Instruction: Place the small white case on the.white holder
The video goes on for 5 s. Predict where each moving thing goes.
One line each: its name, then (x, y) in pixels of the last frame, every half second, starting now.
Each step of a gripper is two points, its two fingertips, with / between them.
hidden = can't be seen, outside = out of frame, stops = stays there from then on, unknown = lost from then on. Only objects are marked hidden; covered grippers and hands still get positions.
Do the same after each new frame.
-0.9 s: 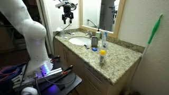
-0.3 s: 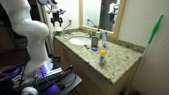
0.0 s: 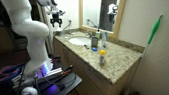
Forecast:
gripper: (60, 27)/(54, 27) (59, 32)/(54, 31) (60, 34)/(54, 33) (61, 36)/(56, 35) (62, 36)/(56, 36) (63, 38)/(58, 37) (63, 37)/(59, 37) (63, 37)/(60, 37) (63, 38)/(58, 37) (63, 38)/(60, 38) (62, 38)/(61, 38)

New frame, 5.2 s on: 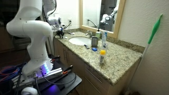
small white case: (61, 38) (62, 34) (63, 33) (65, 36) stops
gripper: (62, 38)/(61, 38) (63, 33)/(61, 33) (65, 33)/(63, 33) (66, 36)/(65, 36) (66, 37)/(65, 37) stops

